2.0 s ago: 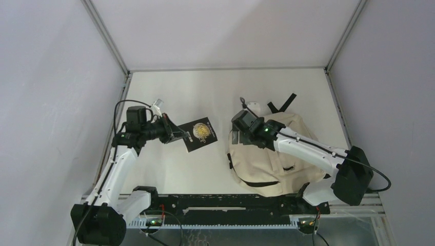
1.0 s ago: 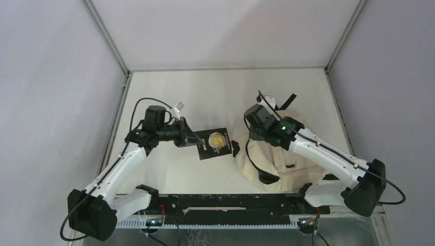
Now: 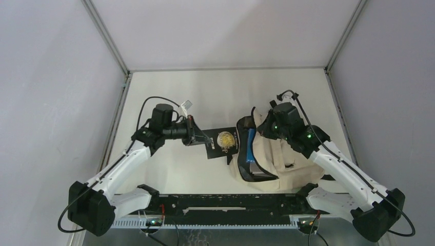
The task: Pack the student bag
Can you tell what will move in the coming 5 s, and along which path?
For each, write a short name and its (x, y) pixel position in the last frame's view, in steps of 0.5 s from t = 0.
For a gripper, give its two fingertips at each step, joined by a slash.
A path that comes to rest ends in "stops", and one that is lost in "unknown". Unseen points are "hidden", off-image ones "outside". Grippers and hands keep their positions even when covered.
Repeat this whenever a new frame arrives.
black book with gold emblem: (222, 143) (238, 135) (246, 134) hidden hidden hidden hidden hidden hidden hidden hidden
beige backpack: (278, 153) (278, 153) (277, 152) (276, 152) (276, 153) (275, 154) (274, 154) (270, 151) (259, 144) (256, 137) (257, 138)
robot's left gripper: (211, 140)/(211, 140) (227, 132)/(227, 132) (245, 139)/(245, 139) (254, 138)/(258, 136) (238, 139)/(253, 136) (210, 136)/(222, 132) (212, 129)/(225, 124) (232, 136)/(232, 136) (230, 126)/(230, 126) (219, 107)/(224, 105) (202, 110)/(208, 108)
robot's right gripper: (258, 129)/(258, 129) (258, 130)/(258, 130) (258, 130)/(258, 130) (258, 130)/(258, 130) (260, 131)/(260, 131) (246, 138)/(250, 138) (276, 125)/(290, 132) (297, 151)/(307, 164) (274, 145)/(284, 154) (252, 152)/(264, 153) (244, 159)/(249, 158)

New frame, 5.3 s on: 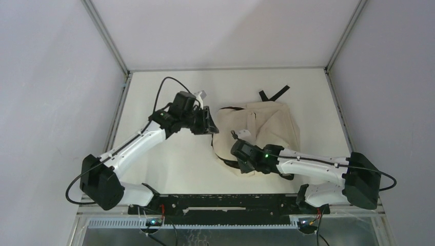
robot's left gripper: (212, 132)/(218, 131) (220, 145)/(224, 145) (228, 152)/(232, 151) (232, 167)/(236, 167) (237, 162)/(240, 163) (241, 169)/(243, 169) (242, 167)/(245, 168) (246, 168)/(249, 169) (249, 163)/(249, 163) (247, 163)/(247, 163) (240, 162)/(240, 162)
robot's right gripper: (241, 167)/(244, 165) (240, 170)/(245, 168) (240, 173)/(246, 171) (252, 166)/(257, 166) (258, 162)/(262, 162) (259, 162)/(263, 162) (259, 162)/(263, 162) (259, 162)/(263, 163) (258, 162)/(263, 163) (261, 165)/(265, 166) (262, 167)/(266, 168)

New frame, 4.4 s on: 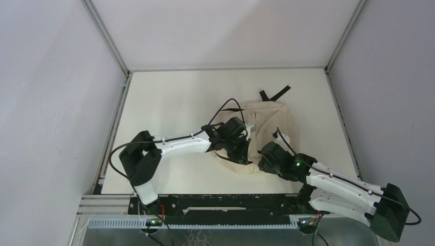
robot's left gripper: (247, 163)/(247, 163) (241, 164)/(241, 164) (243, 161)/(243, 161) (247, 156)/(250, 158) (237, 162)/(247, 165) (236, 162)/(249, 163) (245, 164)/(255, 163) (249, 156)/(258, 154) (239, 155)/(252, 154) (230, 156)/(243, 157) (238, 158)/(249, 159)

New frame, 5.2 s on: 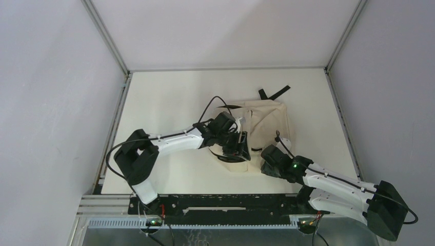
robot's left gripper: (240, 158)/(250, 158) (233, 158)/(246, 158) (235, 158)/(248, 157) (241, 157)/(253, 155) (249, 155)/(255, 154) (254, 155)/(254, 155) (243, 150)/(249, 151) (240, 159)/(249, 160) (243, 157)/(252, 158) (247, 157)/(252, 157) (249, 158)/(253, 158)
robot's right gripper: (262, 168)/(266, 169) (262, 169)/(266, 169) (262, 169)/(266, 170) (262, 169)/(266, 170) (262, 168)/(266, 169) (263, 166)/(267, 168) (263, 156)/(269, 158) (268, 149)/(276, 152) stops

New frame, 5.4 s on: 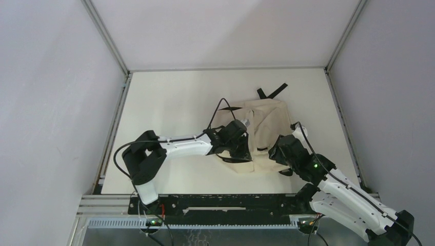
beige backpack: (254, 136) (253, 136) (251, 137) (250, 137) (251, 136) (256, 136) (262, 135) (266, 135) (266, 136) (267, 139) (267, 144)
robot's left gripper: (250, 158)/(250, 158) (245, 158)/(245, 158) (241, 161)/(241, 161) (240, 160)/(240, 160) (236, 161)/(236, 161) (224, 155)/(224, 155) (221, 153)/(221, 153) (223, 149)/(223, 149) (222, 150)/(222, 150) (223, 138)/(223, 138) (220, 128)/(220, 128)
robot's right gripper: (270, 151)/(278, 153) (262, 153)/(270, 156) (252, 158)/(259, 168) (245, 159)/(248, 165) (248, 159)/(248, 159) (268, 161)/(268, 161) (274, 152)/(284, 159) (235, 167)/(247, 158) (233, 156)/(234, 155) (241, 166)/(241, 166) (249, 174)/(251, 172)

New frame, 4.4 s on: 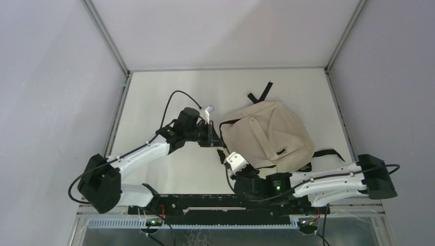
beige backpack: (266, 139) (267, 143) (267, 145) (267, 147) (267, 151) (266, 152) (266, 153) (265, 157) stops
robot's left gripper: (223, 144)/(223, 144) (220, 128)/(220, 128) (223, 135)/(223, 135) (222, 135)/(222, 135) (219, 137)/(219, 137) (220, 135)/(220, 135) (220, 139)/(220, 139) (220, 144)/(220, 144) (224, 147)/(224, 147) (226, 139)/(226, 139) (227, 115)/(230, 113)
robot's right gripper: (238, 164)/(238, 164) (249, 173)/(249, 173) (231, 165)/(249, 153) (230, 150)/(230, 150) (240, 172)/(240, 172) (230, 175)/(248, 164) (219, 157)/(227, 152) (222, 171)/(222, 171) (229, 179)/(229, 179) (233, 181)/(233, 181) (220, 164)/(224, 161)

